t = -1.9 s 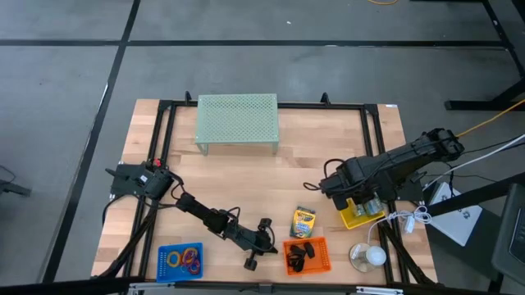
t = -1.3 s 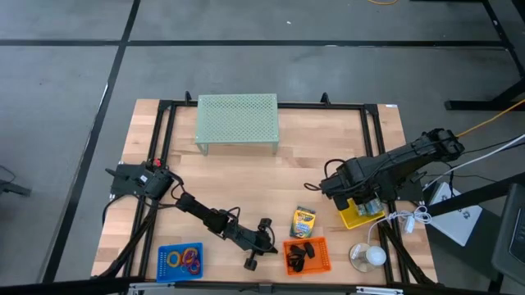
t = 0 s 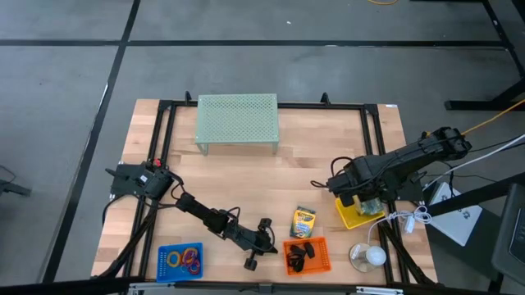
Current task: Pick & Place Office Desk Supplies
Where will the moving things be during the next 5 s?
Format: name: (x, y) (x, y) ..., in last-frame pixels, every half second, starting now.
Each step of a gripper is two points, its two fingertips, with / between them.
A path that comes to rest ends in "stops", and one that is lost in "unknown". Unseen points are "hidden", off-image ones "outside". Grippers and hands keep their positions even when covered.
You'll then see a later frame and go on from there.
robot's right gripper: (370, 199)/(371, 198) (370, 199)/(373, 198) (352, 206)/(356, 205) (340, 214)/(348, 211) (337, 214)/(344, 212) (338, 213)/(343, 211) (337, 214)/(343, 212) (337, 214)/(343, 212) (342, 217)/(347, 215) stops

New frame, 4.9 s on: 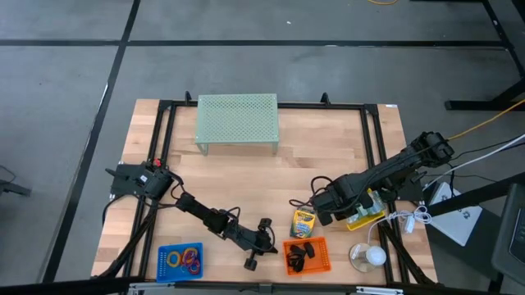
robot's right gripper: (343, 218)/(345, 218) (344, 219)/(345, 218) (343, 219)/(345, 218) (341, 220)/(345, 218) (342, 219)/(342, 219) (342, 219)/(342, 219) (339, 215)/(339, 215) (332, 211)/(340, 208) (337, 212)/(340, 211) stops

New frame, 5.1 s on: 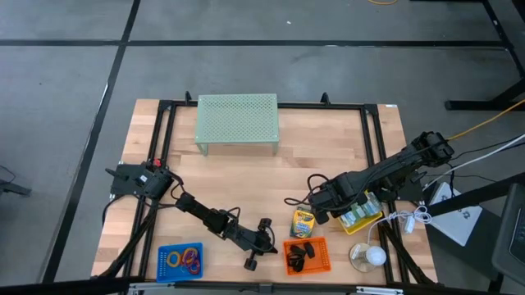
crayon box: (303, 222) (303, 222) (303, 222) (303, 222) (303, 224) (303, 218) (315, 206) (339, 209) (352, 217) (350, 218) (347, 218)
robot's right gripper: (337, 214)/(337, 214) (334, 213)/(334, 213) (331, 211)/(338, 208) (313, 217)/(319, 215) (311, 220)/(314, 219) (311, 209)/(312, 208) (326, 200)/(326, 200) (355, 203)/(355, 203) (368, 210)/(368, 210) (367, 209)/(367, 209) (357, 215)/(364, 215)

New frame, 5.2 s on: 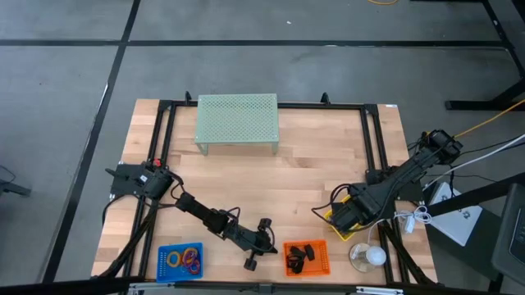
blue-green blister pack: (352, 211) hidden hidden hidden (350, 213) (351, 215) (351, 216) (350, 215) (331, 201) (315, 189) (309, 186)
crayon box: (346, 218) hidden hidden hidden hidden hidden hidden hidden (330, 209) (315, 197) (310, 194)
yellow basket: (349, 215) (349, 216) (348, 216) (347, 217) (347, 217) (346, 218) (345, 220) (344, 219) (328, 206) (314, 195) (310, 191)
robot's left gripper: (257, 267)/(257, 267) (264, 247)/(264, 247) (234, 219)/(233, 219) (211, 211)/(211, 211) (208, 212)/(208, 212) (211, 209)/(211, 209) stops
robot's right gripper: (355, 215)/(366, 215) (330, 198)/(341, 196) (334, 198)/(345, 197) (347, 215)/(358, 216) (351, 223)/(362, 224) (350, 229)/(361, 230) (350, 235)/(361, 237) (349, 236)/(359, 236) (340, 217)/(342, 217) (331, 202)/(331, 202) (321, 189)/(322, 189)

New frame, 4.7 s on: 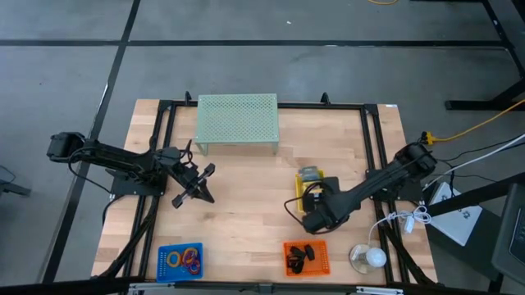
blue-green blister pack: (311, 185) (308, 186) (304, 186) (303, 187) (307, 188) (303, 188) (295, 187) (289, 183) (275, 169) (254, 140) (258, 105)
crayon box: (312, 193) (309, 194) (305, 195) (303, 195) (307, 196) (304, 196) (295, 195) (290, 192) (276, 178) (257, 149) (259, 116)
yellow basket: (311, 191) (309, 192) (307, 193) (305, 194) (307, 195) (303, 194) (296, 193) (291, 189) (276, 175) (257, 145) (260, 113)
robot's left gripper: (212, 208)/(211, 208) (213, 207)/(213, 207) (213, 207)/(213, 207) (213, 208)/(213, 208) (213, 208)/(213, 208) (213, 208)/(213, 208) (213, 208)/(213, 208) (212, 206)/(212, 206) (210, 177)/(210, 177) (204, 147)/(204, 147) (181, 118)/(181, 118)
robot's right gripper: (328, 197)/(328, 197) (321, 190)/(321, 190) (317, 197)/(317, 197) (319, 200)/(323, 200) (320, 196)/(326, 196) (318, 199)/(322, 199) (314, 197)/(314, 197) (306, 192)/(306, 192) (294, 176)/(294, 176) (267, 144)/(267, 144) (272, 114)/(272, 114)

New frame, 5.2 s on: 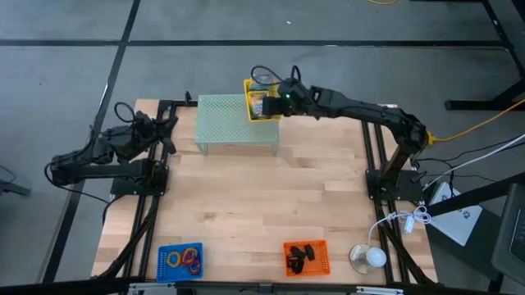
blue-green blister pack: (262, 93) (258, 95) (260, 100) (261, 105) (262, 106) stops
crayon box: (262, 104) (258, 106) (260, 110) (261, 114) stops
yellow basket: (262, 100) (259, 102) (261, 106) (262, 111) stops
robot's right gripper: (273, 107)/(273, 107) (269, 109)/(269, 109) (277, 111)/(277, 111) (274, 116)/(274, 116) (271, 115)/(271, 115) (278, 117)/(278, 117) (276, 116)/(279, 117) (269, 116)/(275, 117) (274, 117)/(280, 117) stops

